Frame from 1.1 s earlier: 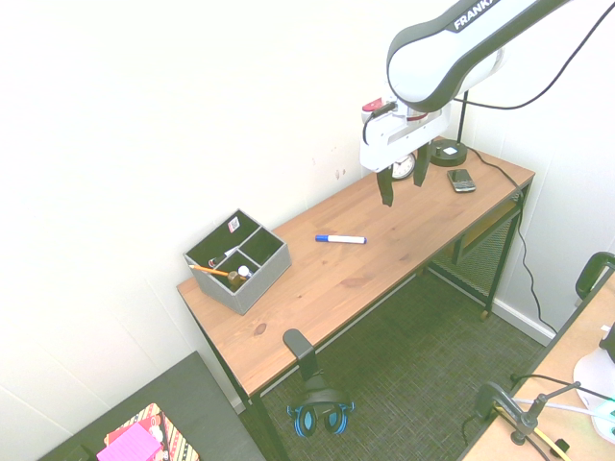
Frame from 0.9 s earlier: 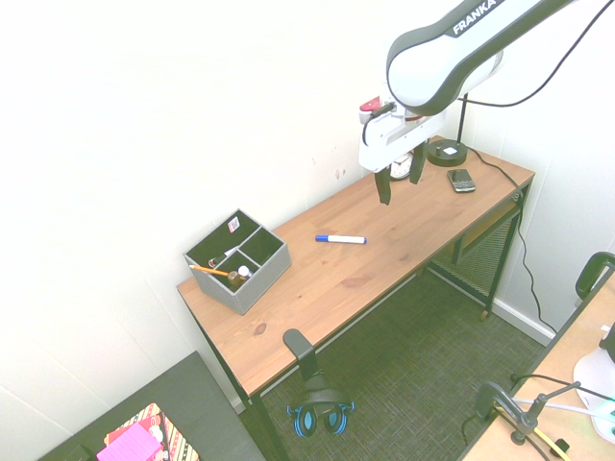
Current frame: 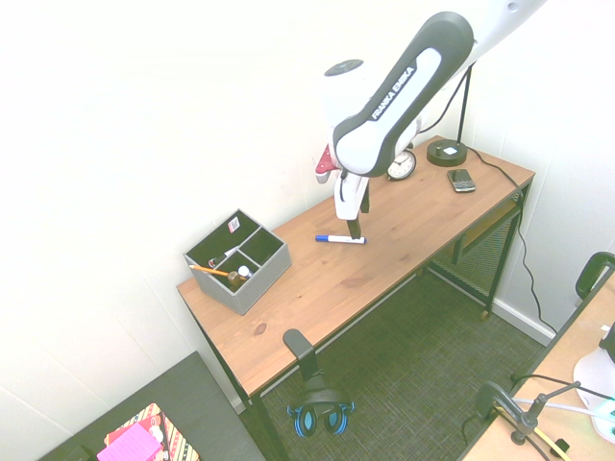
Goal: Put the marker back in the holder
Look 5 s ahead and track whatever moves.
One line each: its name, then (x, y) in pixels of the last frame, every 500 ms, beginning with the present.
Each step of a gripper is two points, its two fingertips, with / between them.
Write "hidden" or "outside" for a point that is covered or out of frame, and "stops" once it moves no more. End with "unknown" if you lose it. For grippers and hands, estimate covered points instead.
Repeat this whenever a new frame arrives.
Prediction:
white marker with blue cap: (340, 239) (340, 239) (340, 239) (340, 240) (340, 241) (339, 243) (323, 238) (267, 218) (258, 220) (256, 222) (258, 230)
robot gripper: (357, 238)/(365, 212) (337, 249)/(345, 223) (326, 255)/(337, 230) (323, 252)/(332, 234) (322, 249)/(327, 237) (321, 246)/(325, 238) (304, 237)/(310, 230) (249, 211)/(255, 204) (241, 209)/(248, 203) (241, 210)/(248, 204) (245, 217)/(252, 210)

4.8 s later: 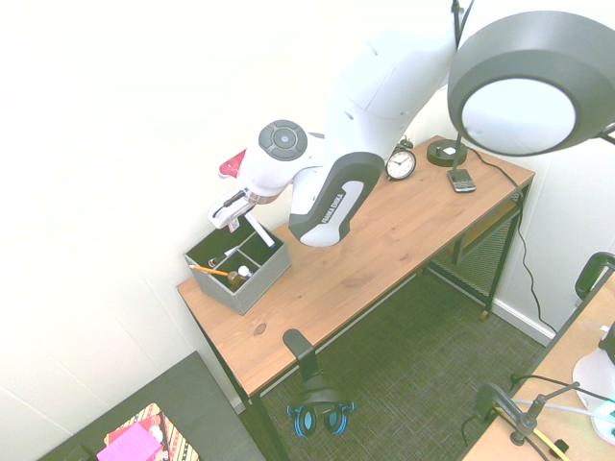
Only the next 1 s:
white marker with blue cap: (258, 227) (258, 234) (263, 239)
robot gripper: (244, 214)/(251, 207) (246, 221)/(253, 215) (240, 226)/(260, 208)

